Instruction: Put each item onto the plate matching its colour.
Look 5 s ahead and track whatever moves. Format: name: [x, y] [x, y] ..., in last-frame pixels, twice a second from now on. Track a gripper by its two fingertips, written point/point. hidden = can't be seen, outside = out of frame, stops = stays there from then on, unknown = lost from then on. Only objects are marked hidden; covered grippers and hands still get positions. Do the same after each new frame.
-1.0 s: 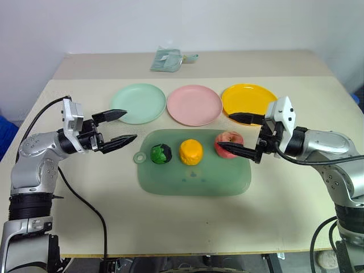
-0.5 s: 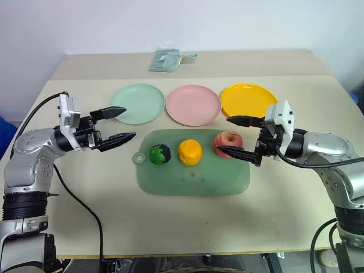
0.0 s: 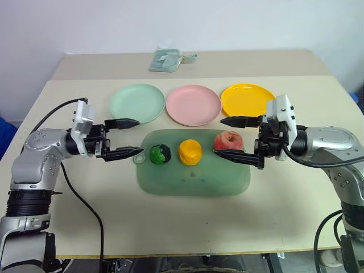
green and black toy mangosteen: [160, 154] [160, 154] [161, 152] [143, 105] [130, 95] [132, 108] [128, 111] stops
yellow round toy food: [191, 152] [191, 152] [191, 152] [191, 152] [191, 152] [191, 152] [191, 152] [191, 152] [191, 152] [198, 139] [233, 77]
left gripper: [140, 123]/[144, 149] [160, 134]/[163, 161] [166, 143]/[168, 161] [140, 95]/[155, 110] [125, 87]/[142, 97] [123, 79]/[144, 90] [137, 114]/[145, 137] [140, 125]/[144, 152] [137, 133]/[139, 160] [135, 131]/[139, 157] [138, 113]/[148, 137]
right gripper: [220, 121]/[213, 151] [220, 124]/[213, 154] [221, 120]/[213, 150] [225, 83]/[206, 106] [218, 85]/[200, 107] [215, 94]/[198, 117] [201, 123]/[190, 148] [201, 128]/[192, 153] [197, 138]/[189, 161] [200, 128]/[191, 146] [239, 72]/[224, 80]

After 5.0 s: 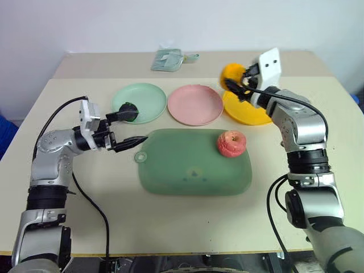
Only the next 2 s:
green and black toy mangosteen: [127, 112] [119, 114] [126, 113] stops
yellow round toy food: [233, 77] [253, 98] [260, 101] stops
pink-red apple: [231, 143] [225, 142] [229, 143] [220, 142] [198, 97]
left gripper: [138, 113]/[148, 137] [144, 109]/[154, 134] [148, 130]/[151, 157] [150, 126]/[154, 152] [133, 108]/[146, 126]
right gripper: [239, 72]/[224, 80] [257, 74]/[233, 81] [235, 125]/[225, 147] [226, 130]/[215, 148] [205, 89]/[191, 101]

